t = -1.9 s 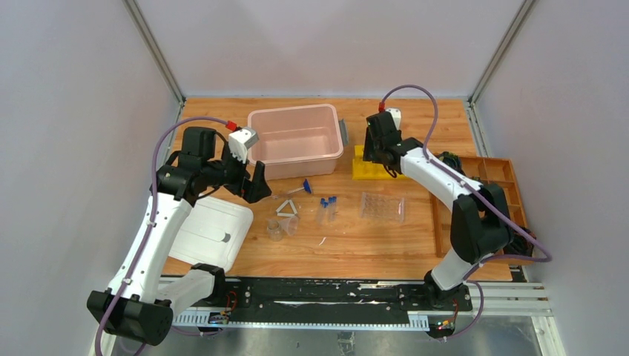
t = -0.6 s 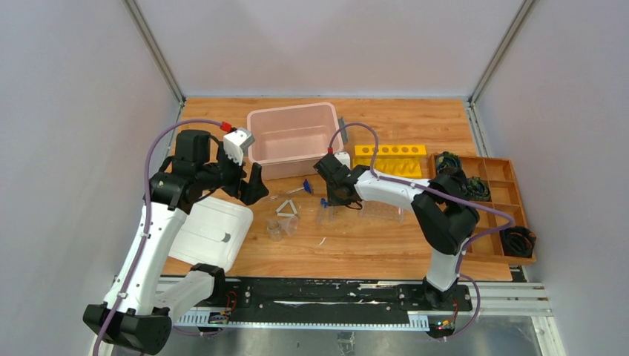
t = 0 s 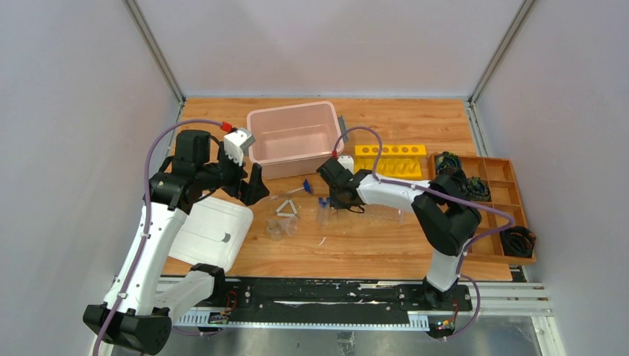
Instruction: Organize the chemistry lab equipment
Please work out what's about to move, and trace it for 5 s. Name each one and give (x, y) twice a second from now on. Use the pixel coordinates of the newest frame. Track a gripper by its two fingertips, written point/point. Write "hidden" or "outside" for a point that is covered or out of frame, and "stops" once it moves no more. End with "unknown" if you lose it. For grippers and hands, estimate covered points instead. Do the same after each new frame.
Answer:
blue-capped test tube 1: (334, 208) (327, 198) (282, 177) (276, 175) (272, 185) (274, 185) (291, 185) (354, 185) (370, 194) stops
robot's left gripper: (248, 175)/(269, 191) (255, 177)/(274, 194) (270, 181)/(283, 193) (278, 184)/(280, 185) (273, 195)/(275, 197) (271, 196)/(272, 199) (262, 185)/(276, 206) (255, 182)/(273, 200) stops
robot's right gripper: (338, 205)/(338, 205) (326, 190)/(326, 190) (280, 172)/(280, 172) (273, 170)/(275, 170) (263, 170)/(276, 169) (267, 184)/(270, 184) (283, 182)/(285, 182) (360, 175)/(363, 175) (372, 185)/(375, 185) (370, 190)/(372, 190) (368, 190)/(370, 189)

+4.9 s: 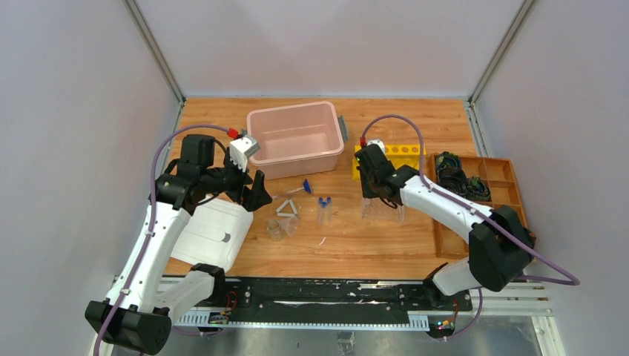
blue-capped test tube 2: (329, 209) (329, 209) (329, 209) (329, 209) (329, 209) (331, 209) (331, 203) (284, 185) (272, 178) (269, 183) (272, 184)
robot's left gripper: (253, 181)/(272, 198) (253, 181)/(272, 198) (253, 181)/(272, 198) (252, 179)/(272, 197) (251, 179)/(271, 197) (250, 179)/(270, 196) (250, 177)/(270, 194) (261, 181)/(279, 195) (273, 188)/(276, 190) (271, 192)/(273, 194) (269, 195)/(270, 197)
robot's right gripper: (368, 190)/(370, 189) (367, 192)/(370, 192) (364, 181)/(381, 182) (331, 202)/(339, 201) (328, 207)/(336, 206) (331, 205)/(334, 205) (331, 194)/(331, 194) (281, 179)/(281, 179) (268, 173)/(268, 173) (263, 169)/(276, 167) (266, 182)/(271, 181)

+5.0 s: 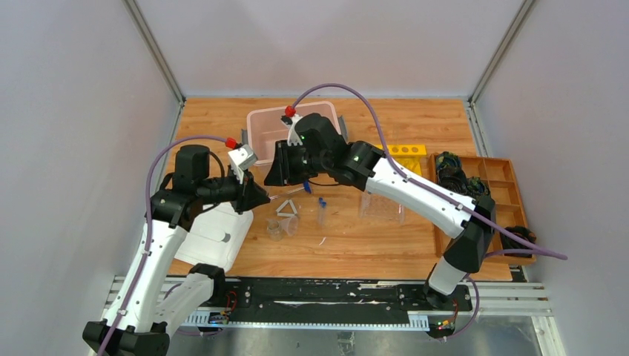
blue-capped test tube 2: (272, 184) (271, 186) (339, 188) (365, 204) (366, 208) stops
robot's left gripper: (269, 196)/(270, 198) (266, 196)/(270, 201) (254, 180)/(273, 199) (251, 180)/(271, 197) stops
robot's right gripper: (266, 182)/(270, 181) (268, 183)/(268, 183) (341, 179)/(341, 179) (374, 198)/(375, 198) (372, 196)/(372, 196) (367, 199)/(368, 198) (366, 199)/(367, 199) (370, 201)/(371, 201) (373, 204)/(374, 203) (371, 205)/(372, 205) (362, 198)/(380, 196)

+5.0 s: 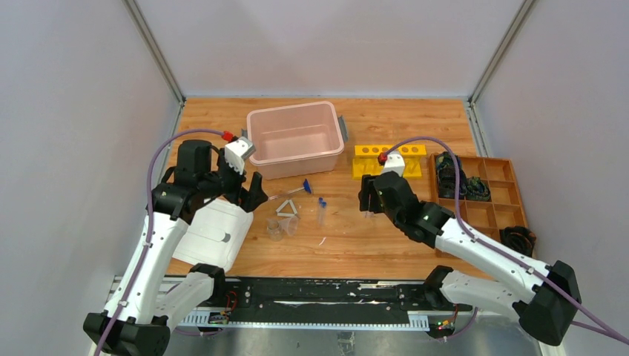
blue-capped test tube 3: (322, 213) (322, 213) (322, 213) (323, 213) (335, 208) (312, 189) (288, 181) (270, 181) (266, 182) (269, 185) (284, 184)
robot's left gripper: (246, 179)/(268, 196) (245, 179)/(267, 196) (244, 180)/(266, 198) (244, 182)/(266, 200) (244, 180)/(266, 199) (251, 182)/(271, 200) (264, 186)/(278, 200) (274, 194)/(277, 197) (270, 196)/(271, 198) (265, 200)/(267, 203) (264, 202)/(266, 204)
robot's right gripper: (361, 194)/(378, 192) (328, 203)/(338, 201) (322, 211)/(331, 210) (325, 210)/(330, 209) (333, 203)/(333, 203) (309, 183)/(309, 183) (287, 176)/(287, 176) (266, 178)/(266, 178) (262, 172)/(280, 168) (257, 181)/(271, 177) (259, 182)/(264, 181)

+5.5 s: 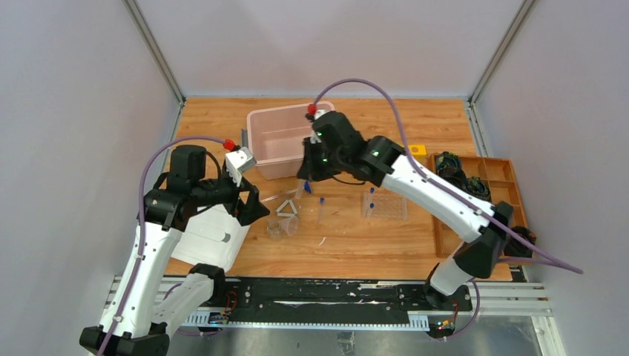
blue-capped test tube 3: (300, 184) (391, 192) (387, 198) (386, 199) (386, 199) (386, 200) (386, 200) (386, 200) hidden hidden hidden
blue-capped test tube 4: (320, 208) (320, 208) (320, 208) (320, 208) (320, 208) (320, 208) (320, 208) (320, 208) (321, 207) (321, 204) (305, 198)
robot's right gripper: (302, 174)/(302, 174) (396, 181)/(396, 181) (393, 188)/(393, 188) (392, 185)/(392, 185) (390, 188)/(391, 188) (384, 188)/(397, 189) (347, 177)/(360, 177) (322, 201)/(334, 200) (320, 202)/(326, 201) (327, 206)/(327, 206) (301, 178)/(301, 178)

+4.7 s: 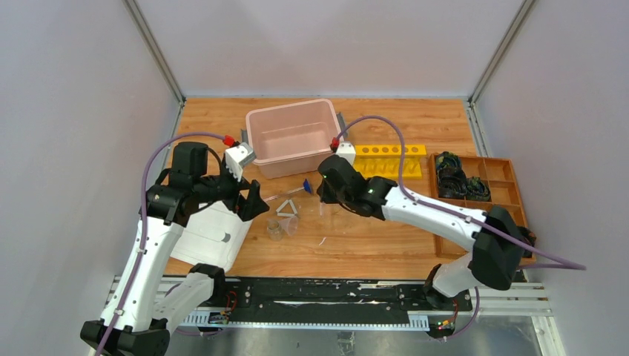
blue-capped test tube 4: (321, 204) (291, 194) (275, 189) hidden (267, 193) (267, 192) (269, 191) (291, 188) (368, 187) (398, 200) (395, 204)
robot's left gripper: (251, 187)/(270, 206) (268, 196)/(277, 208) (275, 201)/(278, 206) (274, 201)/(276, 203) (269, 199)/(271, 202) (266, 200)/(268, 204) (264, 202)/(266, 206) (254, 185)/(269, 211) (246, 178)/(266, 200) stops
robot's right gripper: (321, 191)/(321, 191) (285, 176)/(285, 176) (270, 176)/(270, 176) (266, 177)/(274, 176) (266, 189)/(281, 187) (263, 184)/(276, 182) (263, 186)/(266, 185) (280, 185)/(283, 185) (396, 176)/(400, 176) (404, 192)/(408, 192) (400, 195)/(404, 196)

